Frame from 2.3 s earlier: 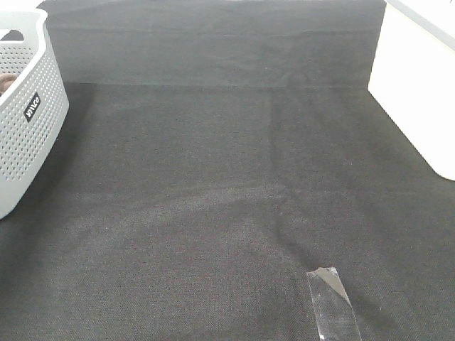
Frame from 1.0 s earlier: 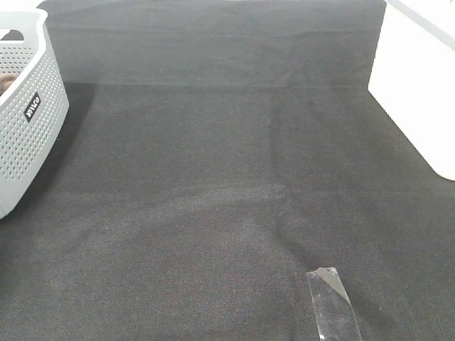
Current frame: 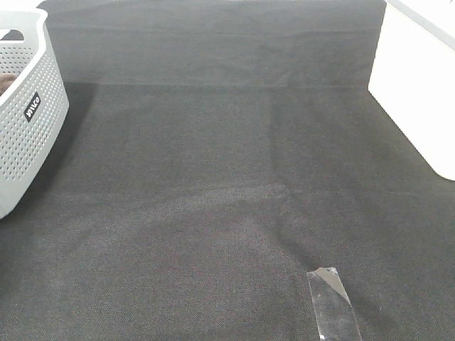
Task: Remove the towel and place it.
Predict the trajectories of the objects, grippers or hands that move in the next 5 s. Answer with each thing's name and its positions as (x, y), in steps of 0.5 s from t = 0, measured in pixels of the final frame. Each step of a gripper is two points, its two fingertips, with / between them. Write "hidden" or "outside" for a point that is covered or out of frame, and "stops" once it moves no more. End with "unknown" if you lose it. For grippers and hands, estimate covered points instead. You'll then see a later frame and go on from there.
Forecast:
brown towel: (6, 82) (7, 80) (18, 45) (59, 44) (76, 51) (92, 57) (107, 63) (109, 65) (121, 71) (102, 38) (236, 77)
right gripper: outside outside outside outside outside outside (126, 87)/(152, 57) (133, 81)/(144, 67) (146, 75)/(149, 70) outside outside

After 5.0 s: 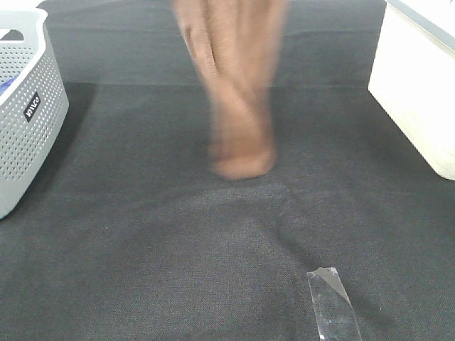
brown towel: (236, 77) (205, 70) (219, 52) (214, 43) (213, 46) (227, 51) (233, 50) (220, 52) (216, 102) (215, 163) (213, 225)

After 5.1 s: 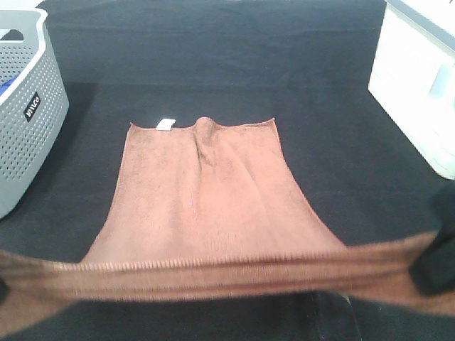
brown towel: (213, 233) (214, 241) (215, 249) (210, 248) stops
left gripper: (3, 294)/(6, 287) outside outside outside outside outside outside outside (127, 233)/(117, 224) (124, 183)/(81, 175) (136, 146)/(90, 144)
right gripper: (418, 284)/(414, 274) outside outside outside outside outside outside outside (337, 212)/(388, 227) (333, 164)/(386, 171) (319, 131)/(365, 139)

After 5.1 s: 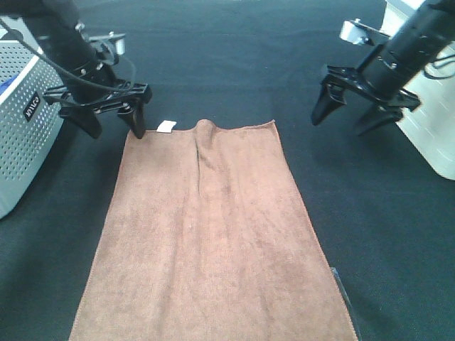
brown towel: (210, 246) (210, 246) (210, 246) (210, 246) (210, 246) (211, 244) (213, 232) (215, 216) (214, 214) (213, 218) (214, 221)
left gripper: (140, 138)/(96, 138) (143, 142)/(105, 140) (147, 147)/(110, 145) (154, 145)/(124, 144) (151, 146)/(139, 143) (149, 137)/(145, 136) (152, 103)/(148, 102) (154, 70)/(150, 69) (156, 70)/(152, 70) (159, 81)/(154, 81) (160, 87)/(155, 87)
right gripper: (314, 124)/(358, 133) (282, 132)/(318, 139) (263, 131)/(296, 136) (251, 130)/(278, 131) (258, 133)/(270, 131) (269, 125)/(273, 124) (279, 95)/(283, 94) (288, 65)/(293, 65) (288, 62)/(292, 62) (285, 70)/(289, 70) (283, 78)/(288, 78)

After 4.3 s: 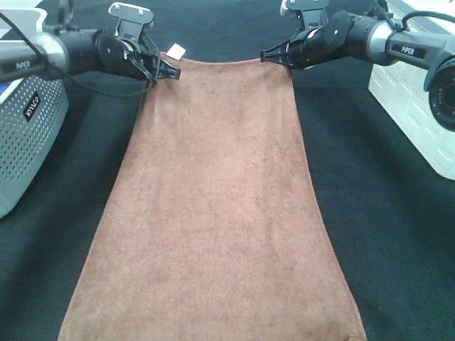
brown towel: (213, 217) (214, 220) (214, 223) stops
left gripper: (158, 78)/(154, 78) (160, 84)/(155, 84) (161, 90)/(156, 91) (163, 94)/(156, 94) (163, 59)/(150, 57) (153, 29)/(138, 23) outside outside outside outside outside
right gripper: (286, 67)/(290, 67) (284, 75)/(289, 75) (281, 82)/(288, 83) (280, 87)/(288, 87) (282, 45)/(305, 45) (290, 11)/(324, 11) outside outside outside outside outside

